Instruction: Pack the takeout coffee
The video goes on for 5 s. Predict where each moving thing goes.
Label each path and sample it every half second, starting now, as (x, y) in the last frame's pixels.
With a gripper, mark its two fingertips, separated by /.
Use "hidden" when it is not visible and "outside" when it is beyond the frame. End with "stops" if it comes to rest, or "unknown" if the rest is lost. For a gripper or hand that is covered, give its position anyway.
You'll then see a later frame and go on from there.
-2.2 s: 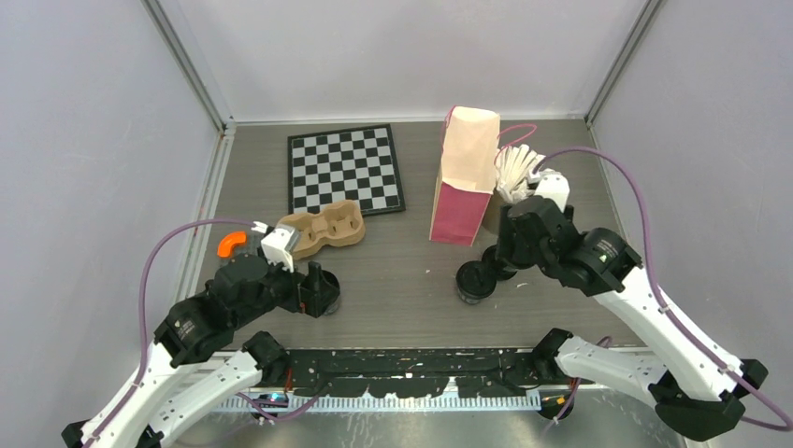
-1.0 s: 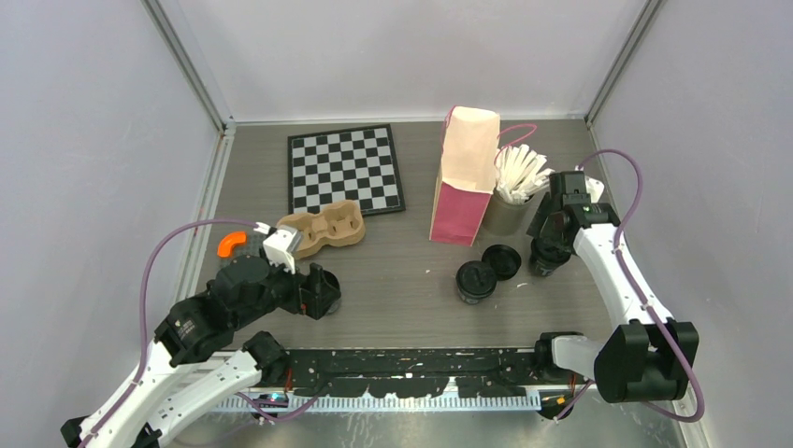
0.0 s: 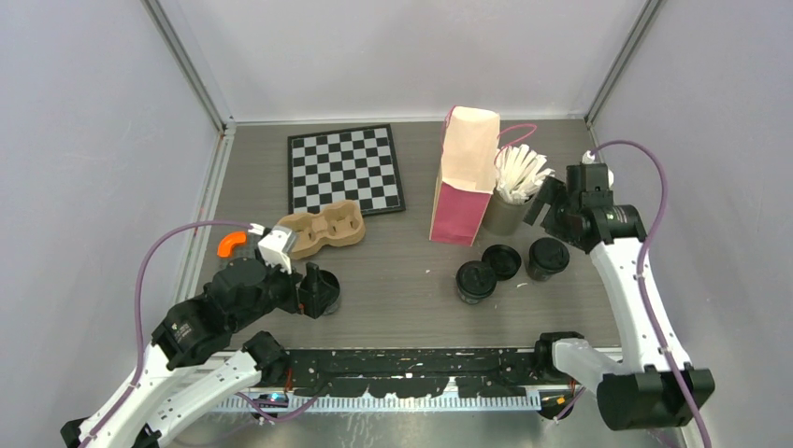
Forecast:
robot's left gripper: (303, 276)/(338, 288) (301, 276)/(336, 287) (293, 274)/(329, 283) (288, 263)/(329, 267) (295, 227)/(332, 214) (296, 237)/(320, 204) (330, 236)/(334, 211) (311, 233)/(310, 215) stops
robot's right gripper: (528, 220)/(562, 236) (471, 191)/(505, 196) (439, 169)/(479, 170) (454, 180)/(497, 176) (449, 230)/(486, 226) (507, 253)/(544, 254) (518, 264)/(555, 260) (501, 256)/(540, 252) (502, 254)/(541, 252) (502, 249)/(541, 248) (501, 247)/(540, 247)

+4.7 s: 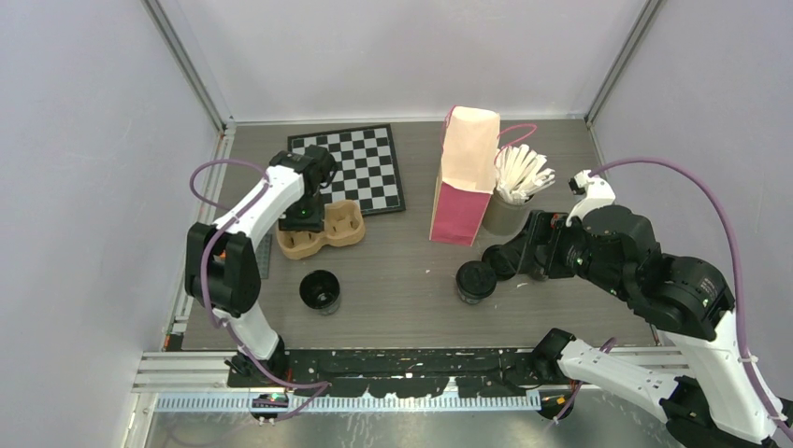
brown cardboard cup carrier: (321, 228) (321, 228) (321, 228) (321, 228) (321, 228) (320, 227) (318, 224) (311, 214) (324, 186) (357, 146) (423, 132)
robot's left gripper: (315, 231)/(315, 219) (316, 229)/(316, 217) (319, 228)/(318, 215) (318, 232)/(317, 219) (319, 231)/(318, 220) (319, 232)/(319, 220) (317, 224)/(317, 214) (309, 217)/(311, 207) (303, 197)/(309, 186) (345, 151)/(355, 142) (422, 138)/(434, 133)
robot's right gripper: (501, 248)/(540, 247) (501, 247)/(540, 247) (502, 247)/(541, 246) (504, 246)/(544, 246) (504, 245)/(545, 245) (503, 244)/(544, 243) (503, 244)/(544, 242) (502, 244)/(544, 243) (501, 237)/(543, 233) (494, 223)/(537, 219) (505, 223)/(550, 221)

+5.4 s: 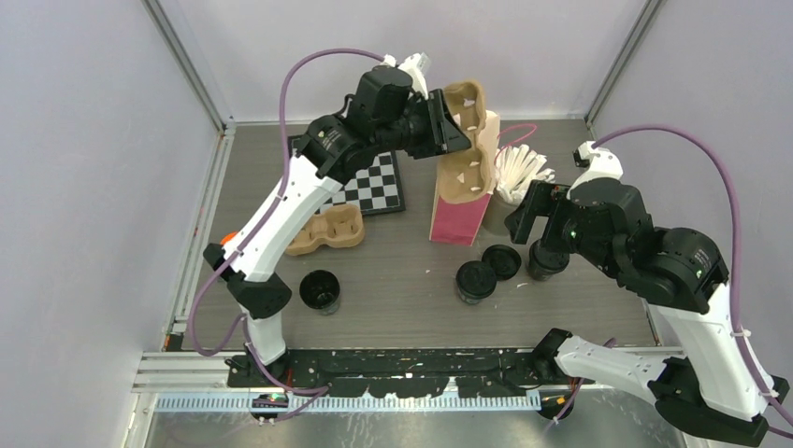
brown cardboard cup carrier: (465, 142) (475, 129) (471, 125) (468, 142) (462, 153) (455, 163) (448, 173) (445, 173) (433, 186) (426, 193) (427, 200)
pink and cream paper bag: (465, 176) (465, 176) (464, 176) (457, 178) (452, 188) (447, 198) (442, 207) (439, 209) (432, 215) (426, 222) (426, 227)
robot's left gripper: (455, 144)/(467, 141) (472, 131)/(483, 131) (465, 122)/(476, 123) (464, 140)/(475, 142) (452, 164)/(464, 166) (443, 168)/(455, 170) (441, 172)/(453, 174) (439, 171)/(451, 174) (422, 181)/(434, 182) (418, 190)/(431, 190) (419, 198)/(432, 197)
robot's right gripper: (506, 219)/(550, 223) (512, 215)/(554, 227) (504, 219)/(542, 234) (505, 221)/(543, 236) (490, 164)/(530, 177) (496, 145)/(512, 154) (491, 150)/(510, 160) (495, 151)/(503, 155) (501, 173)/(502, 174) (489, 173)/(490, 174) (490, 176)/(491, 176)

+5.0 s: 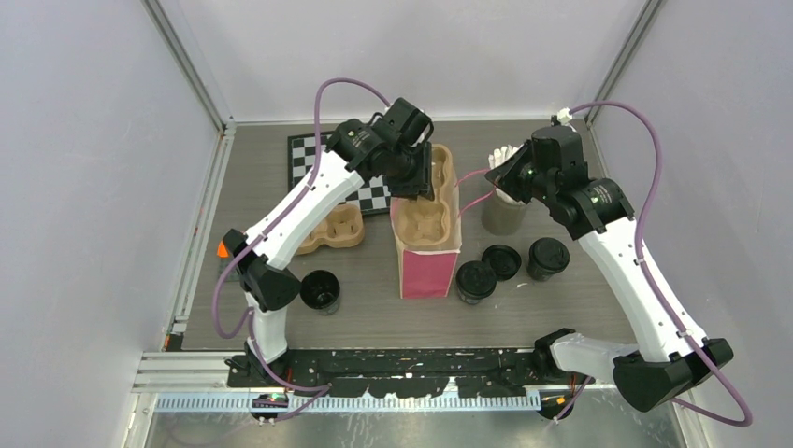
brown cardboard cup carrier: (428, 199) (423, 210) (418, 216) (415, 221) (412, 226) (409, 233) (406, 240) stops
pink and cream paper bag: (426, 226) (423, 231) (419, 231) (417, 231) (414, 230) stops
robot's left gripper: (419, 197)/(432, 196) (413, 208)/(426, 207) (409, 217)/(422, 216) (407, 221)/(419, 219) (404, 227)/(418, 226) (400, 228)/(422, 226) (403, 212)/(444, 210) (401, 170)/(442, 175) (367, 179)/(405, 196) (373, 185)/(406, 202) (376, 191)/(389, 193)
robot's right gripper: (490, 175)/(491, 176) (489, 178)/(490, 179) (484, 182)/(485, 182) (480, 180)/(481, 181) (479, 182)/(480, 182) (479, 183)/(480, 184) (477, 187)/(478, 187) (472, 170)/(486, 181) (482, 180)/(511, 192) (484, 187)/(515, 196) (464, 211)/(490, 220)

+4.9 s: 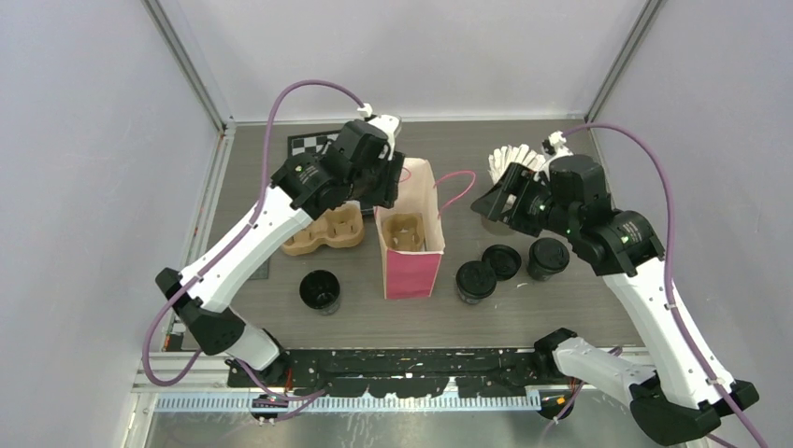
pink and cream paper bag: (410, 229) (399, 225) (400, 225) (396, 224) (394, 224) (394, 224) (394, 224) (392, 224) (390, 225) (387, 225) (394, 224)
robot's left gripper: (376, 188)/(395, 193) (375, 190)/(389, 190) (379, 189)/(388, 189) (347, 181)/(366, 175) (354, 182)/(378, 179) (364, 160)/(398, 176) (377, 152)/(405, 172) (378, 155)/(404, 176) (379, 161)/(392, 171) (367, 173)/(367, 173) (363, 163)/(363, 162)
robot's right gripper: (473, 206)/(499, 216) (446, 195)/(473, 204) (451, 179)/(461, 184) (461, 183)/(461, 183) (461, 186)/(461, 186) (459, 187)/(459, 187) (459, 187)/(459, 187) (459, 188)/(460, 188) (460, 189)/(460, 189) (462, 197)/(462, 197) (469, 202)/(469, 202)

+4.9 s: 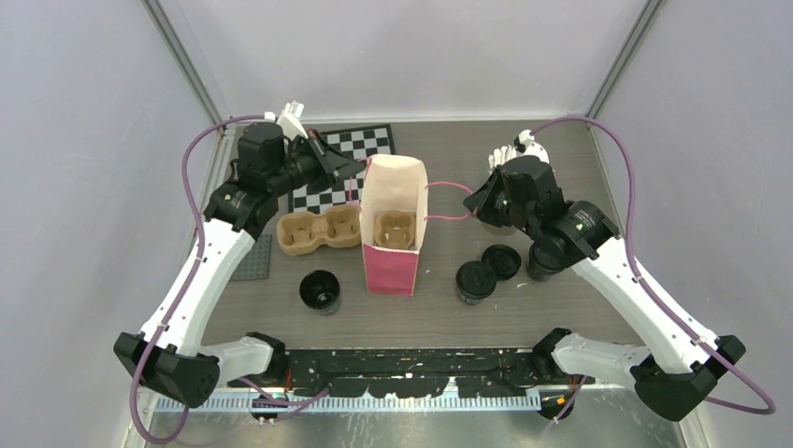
brown cardboard cup carrier: (395, 241) (395, 241) (396, 241) (400, 243) (404, 245) (405, 246) (405, 246) (405, 246) (404, 249) (403, 252) (404, 257)
pink and cream paper bag: (394, 224) (398, 225) (399, 225) (404, 227) (409, 229) (413, 230) (413, 230) (413, 230) (411, 233) (409, 236) (409, 243)
robot's left gripper: (362, 166)/(362, 165) (350, 174)/(351, 174) (355, 207)/(356, 206) (371, 218)/(372, 216) (372, 224)/(374, 222) (357, 228)/(369, 220) (322, 210)/(357, 200) (355, 150)/(384, 157) (387, 157)/(405, 170) (384, 178)/(388, 180) (376, 175)/(396, 181)
robot's right gripper: (468, 202)/(468, 202) (472, 204)/(472, 204) (474, 209)/(474, 209) (467, 206)/(467, 206) (474, 175)/(474, 175) (455, 178)/(468, 181) (472, 178)/(505, 184) (502, 209)/(542, 214) (499, 250)/(537, 255) (482, 259)/(517, 263) (475, 259)/(508, 254)

